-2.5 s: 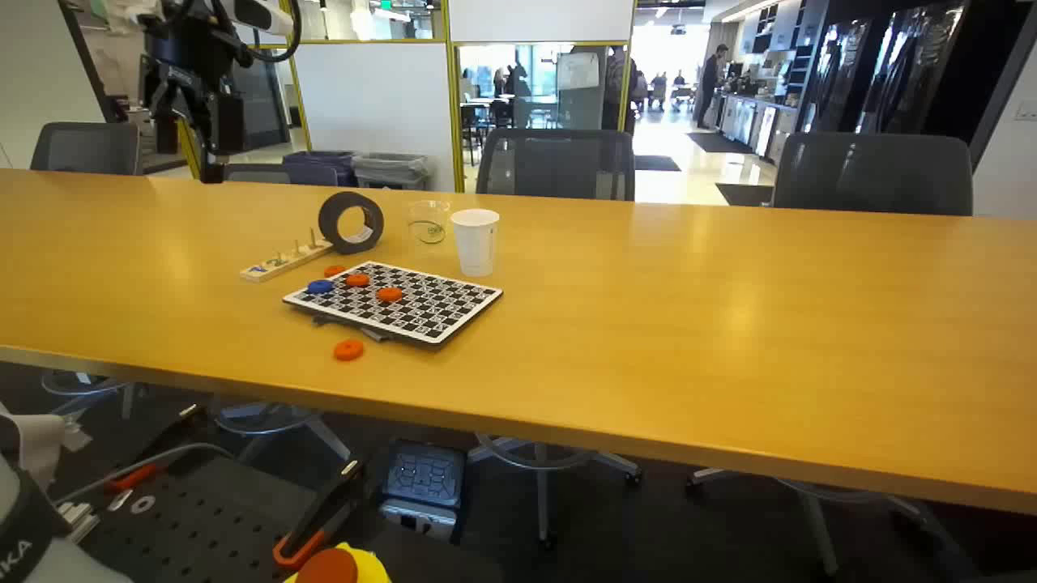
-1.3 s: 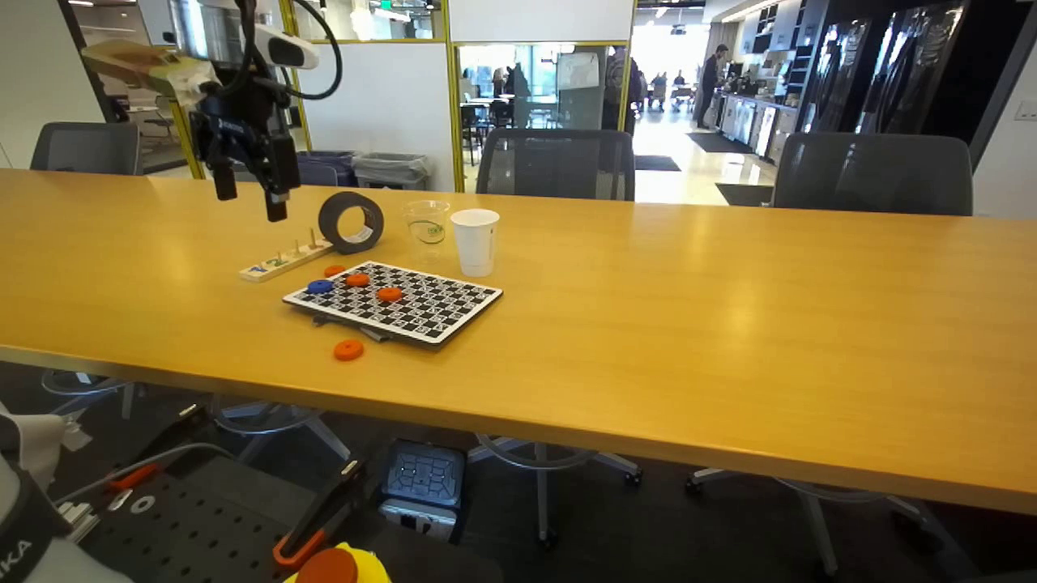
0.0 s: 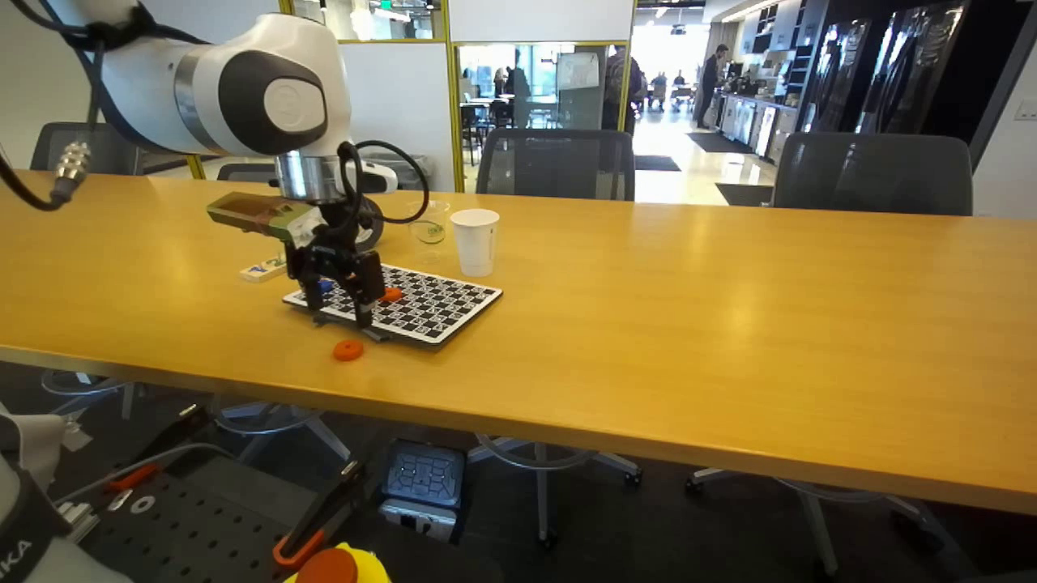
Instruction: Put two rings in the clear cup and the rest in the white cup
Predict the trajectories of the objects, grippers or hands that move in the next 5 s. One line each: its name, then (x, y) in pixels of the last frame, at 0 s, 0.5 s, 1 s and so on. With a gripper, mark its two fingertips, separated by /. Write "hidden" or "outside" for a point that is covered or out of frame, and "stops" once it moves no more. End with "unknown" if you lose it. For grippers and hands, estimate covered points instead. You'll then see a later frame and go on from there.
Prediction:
orange ring: (348, 350) (348, 350) (348, 350) (348, 350) (348, 350) (348, 350) (350, 350) (364, 310) (392, 253) (421, 197) (447, 186)
gripper: (364, 325)/(318, 310) (373, 340)/(329, 324) (379, 347)/(336, 330) (378, 350)/(336, 331) (377, 352)/(336, 332) (369, 355)/(345, 343) (367, 353)/(349, 344) (381, 317)/(362, 308) (405, 253)/(385, 245) (437, 199)/(418, 193) (462, 188)/(443, 182)

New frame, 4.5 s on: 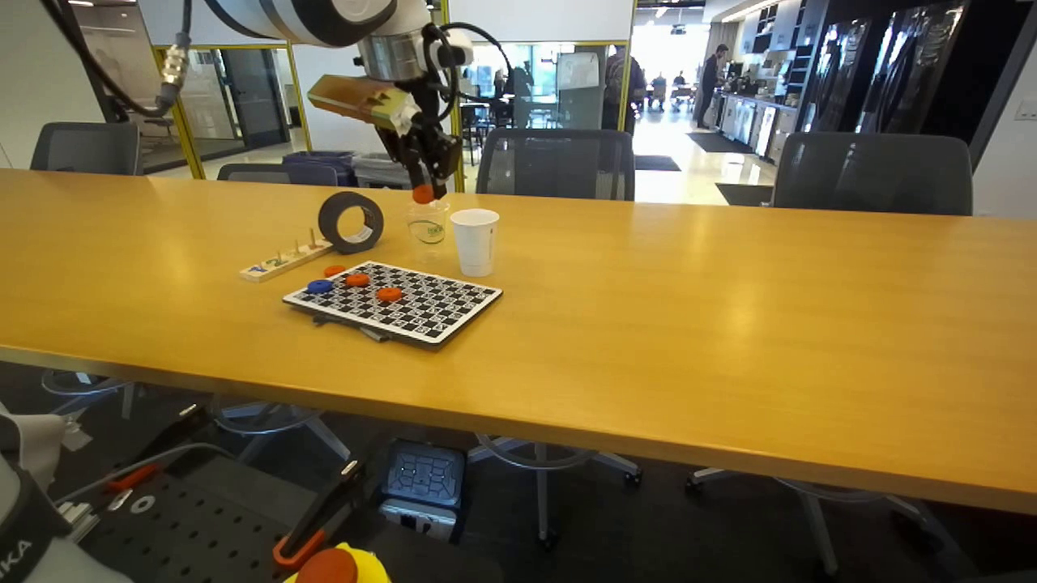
orange ring: (423, 194) (449, 186) (468, 195) (469, 202) hidden hidden hidden hidden hidden hidden hidden
gripper: (439, 197)/(420, 191) (464, 189)/(445, 183) (484, 200)/(467, 194) (488, 209)/(471, 202) (485, 211)/(463, 202) (490, 210)/(451, 194) (434, 241)/(392, 224) (397, 279)/(352, 266) (399, 287)/(356, 276) (411, 296)/(369, 287) (412, 299)/(370, 291)

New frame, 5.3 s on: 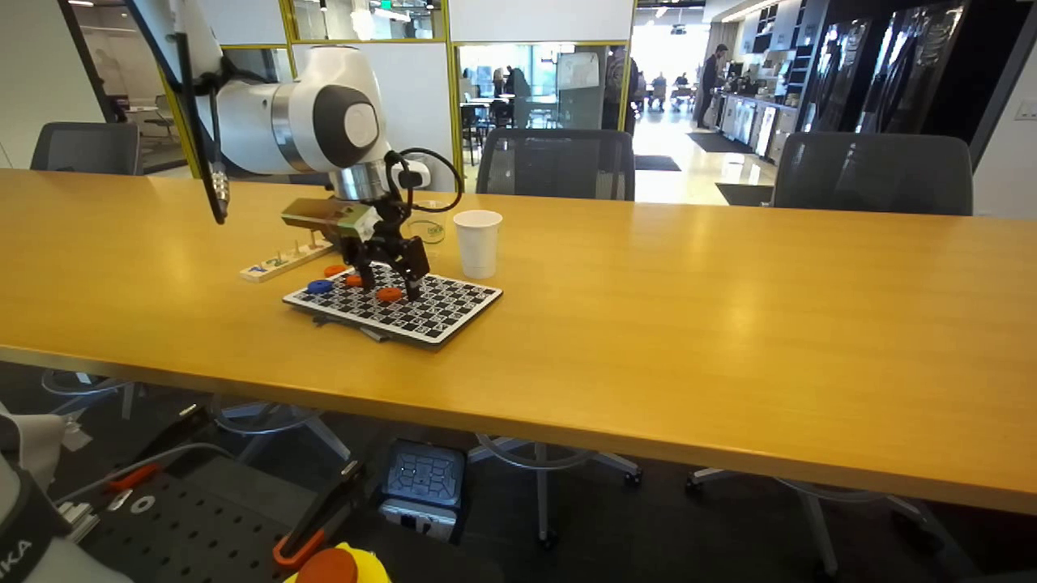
orange ring: (389, 295) (391, 291) (394, 284) (400, 266) (416, 205) (437, 197) (459, 205) (472, 211) hidden hidden hidden
gripper: (412, 298)/(371, 290) (407, 300)/(376, 293) (403, 296)/(385, 291) (414, 270)/(396, 265) (429, 204)/(411, 200) (450, 196)/(431, 192) (476, 212)/(457, 207) (488, 217)/(464, 210) (482, 213)/(442, 201) (408, 233)/(367, 219) (364, 254)/(327, 239)

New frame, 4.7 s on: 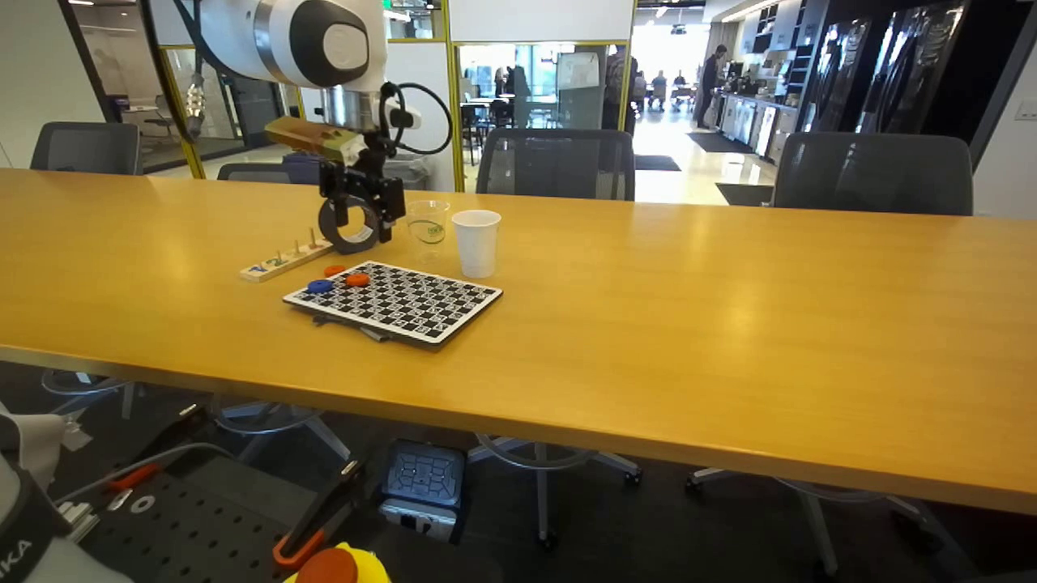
orange ring: (357, 280) (357, 280) (357, 280) (357, 280) (361, 276) (368, 270) (374, 264) (409, 227) (445, 204) (464, 208) (472, 212)
gripper: (386, 240)/(346, 227) (361, 264)/(327, 248) (361, 278)/(334, 262) (367, 280)/(341, 265) (374, 284)/(349, 270) (372, 286)/(360, 278) (378, 278)/(367, 272) (422, 229)/(410, 223) (457, 209)/(443, 203) (475, 213)/(461, 207) (487, 217)/(470, 210)

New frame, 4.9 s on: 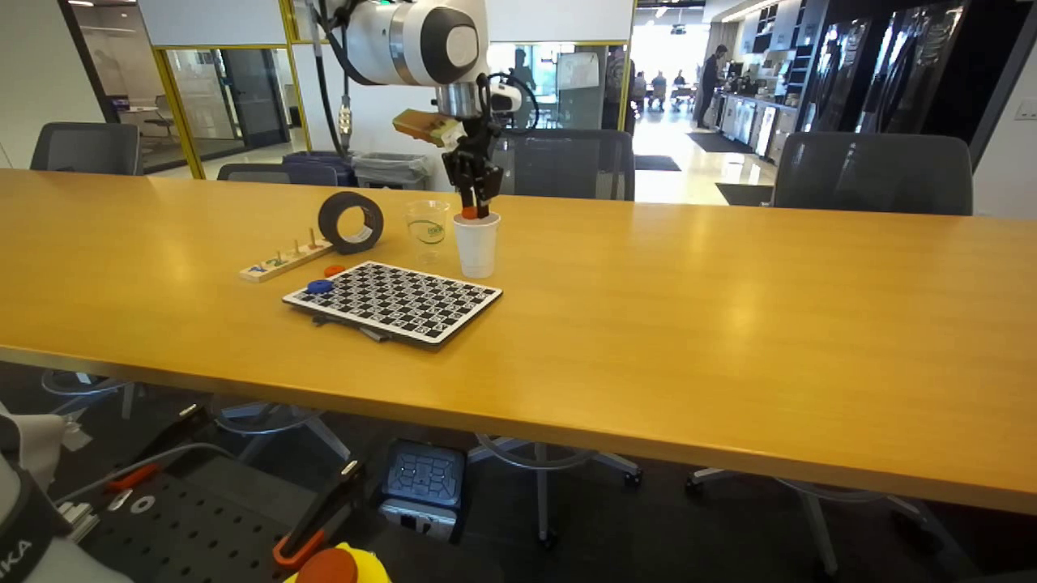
gripper: (483, 217)/(469, 211) (491, 212)/(461, 200) (430, 212)/(398, 200) (348, 242)/(311, 231) (334, 265)/(294, 257) (348, 282)/(309, 275) (347, 292)/(309, 285) (345, 289)/(308, 282) (343, 290)/(308, 280) (340, 290)/(316, 282) (337, 287)/(323, 282)

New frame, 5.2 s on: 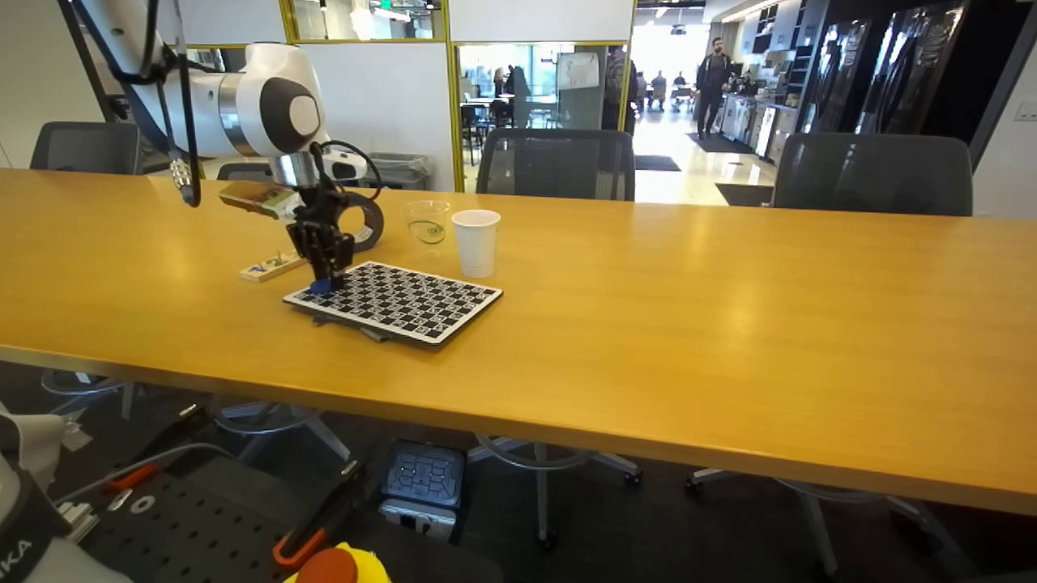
blue ring: (322, 285) (355, 238) (386, 200) (401, 218) (416, 236) (428, 251) stops
gripper: (338, 287)/(324, 282) (359, 245)/(345, 241) (404, 196)/(389, 192) (434, 196)/(419, 193) (442, 199)/(417, 195) (427, 188)/(391, 183) (347, 208)/(301, 206) (300, 234)/(244, 240) (303, 239)/(249, 254) (316, 237)/(273, 256) (335, 246)/(296, 264)

